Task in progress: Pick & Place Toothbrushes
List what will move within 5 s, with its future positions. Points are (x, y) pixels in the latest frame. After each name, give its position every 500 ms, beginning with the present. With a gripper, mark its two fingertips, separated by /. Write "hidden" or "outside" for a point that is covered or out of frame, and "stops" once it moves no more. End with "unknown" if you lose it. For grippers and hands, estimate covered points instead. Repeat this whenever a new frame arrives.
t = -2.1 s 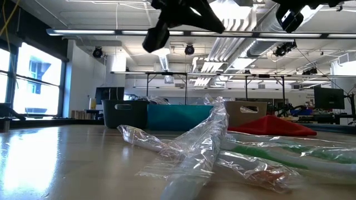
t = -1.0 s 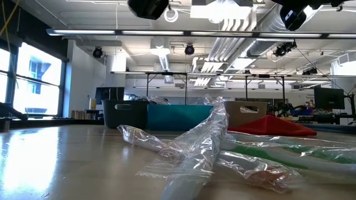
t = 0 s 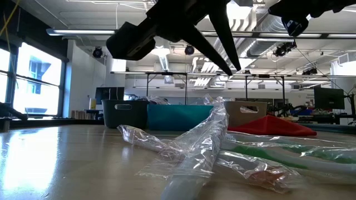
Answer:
wrapped blue toothbrush: (201, 150) (193, 151) (181, 152) (175, 154) (180, 153) (187, 151) (172, 74) (157, 35) (143, 53) (130, 67) (127, 83)
robot's left gripper: (232, 72)/(237, 69) (208, 98)/(234, 85) (217, 129)/(245, 117) (210, 133)/(238, 123) (216, 132)/(229, 127) (219, 125)/(228, 122) (205, 59)/(211, 55) (182, 32)/(185, 30) (161, 47)/(163, 46) (140, 62)/(142, 62) (141, 78)/(143, 77)
robot's right gripper: (269, 10)/(269, 10) (270, 14)/(270, 15) (271, 17)/(271, 17) (271, 17)/(271, 17) (270, 18)/(269, 19) (270, 18)/(269, 19) (270, 19)/(270, 20) (271, 21)/(271, 21) (265, 26)/(265, 26) (264, 29)/(264, 29) (264, 30)/(264, 30)

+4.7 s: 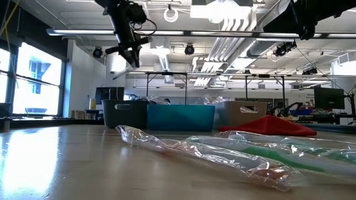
wrapped blue toothbrush: (125, 72) (128, 91) (126, 103) (123, 107) hidden hidden hidden hidden hidden hidden hidden
robot's left gripper: (135, 67)/(137, 67) (138, 86)/(140, 85) (135, 100)/(137, 99) (136, 100)/(141, 98) (138, 100)/(147, 96) (140, 87)/(147, 82) (148, 68)/(154, 64) (174, 40)/(178, 35) (180, 31)/(182, 28) (185, 15)/(185, 14) outside

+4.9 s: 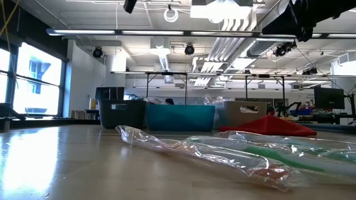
robot's left gripper: outside outside (168, 11)/(168, 11) (144, 23)/(144, 23) (161, 16)/(161, 16) (164, 34)/(164, 34) (156, 56)/(156, 56) (158, 53)/(158, 53) (157, 56)/(157, 56) (154, 60)/(154, 60) (150, 64)/(150, 64)
robot's right gripper: (262, 32)/(262, 32) (257, 39)/(257, 39) (256, 36)/(256, 36) (253, 28)/(253, 28) (243, 5)/(243, 5) outside (211, 26)/(211, 26) (251, 79)/(251, 79) (249, 77)/(250, 77) (223, 73)/(223, 73) (213, 70)/(213, 70)

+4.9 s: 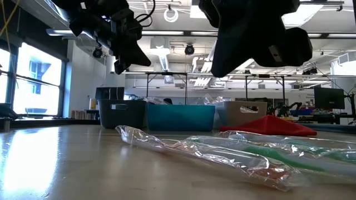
wrapped green toothbrush: (294, 147) (294, 147) (294, 147) (294, 147) (294, 147) (290, 143) (287, 139) (266, 85) (241, 20) (217, 34) (196, 50)
robot's right gripper: (216, 72)/(216, 72) (212, 69)/(212, 69) (212, 69)/(212, 69) (242, 92)/(256, 100) (256, 119)/(271, 127) (278, 160)/(291, 165) (272, 147)/(273, 148) (237, 59)/(237, 60) (224, 12)/(225, 12) (201, 30)/(201, 30) (191, 44)/(191, 44)

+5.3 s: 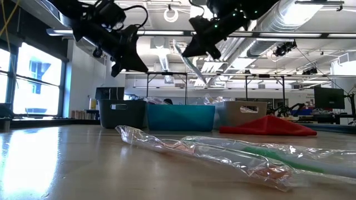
wrapped green toothbrush: (190, 64) (177, 81) (175, 97) (175, 99) hidden hidden hidden hidden hidden hidden hidden
robot's left gripper: (148, 71)/(148, 71) (147, 72)/(147, 72) (146, 73)/(146, 73) (146, 73)/(146, 73) (146, 73)/(146, 73) (146, 73)/(146, 73) (145, 74)/(145, 74) (142, 77)/(142, 77) stops
robot's right gripper: (184, 55)/(184, 56) (174, 72)/(174, 72) (171, 89)/(172, 89) (172, 94)/(172, 94) (173, 84)/(176, 83) (171, 57)/(173, 57) (168, 56)/(170, 56) (163, 52)/(164, 52) (162, 56)/(163, 56) (164, 58)/(165, 59) (168, 53)/(169, 54)

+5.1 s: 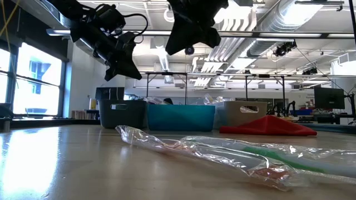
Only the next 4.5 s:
robot's right gripper: (168, 51)/(170, 52) (170, 38)/(172, 40) (203, 50)/(205, 52) (212, 49)/(214, 51) (210, 51)/(212, 52) (206, 59)/(219, 67) (207, 90)/(220, 97) (213, 106)/(228, 114) (223, 140)/(238, 145) (228, 149)/(239, 152)

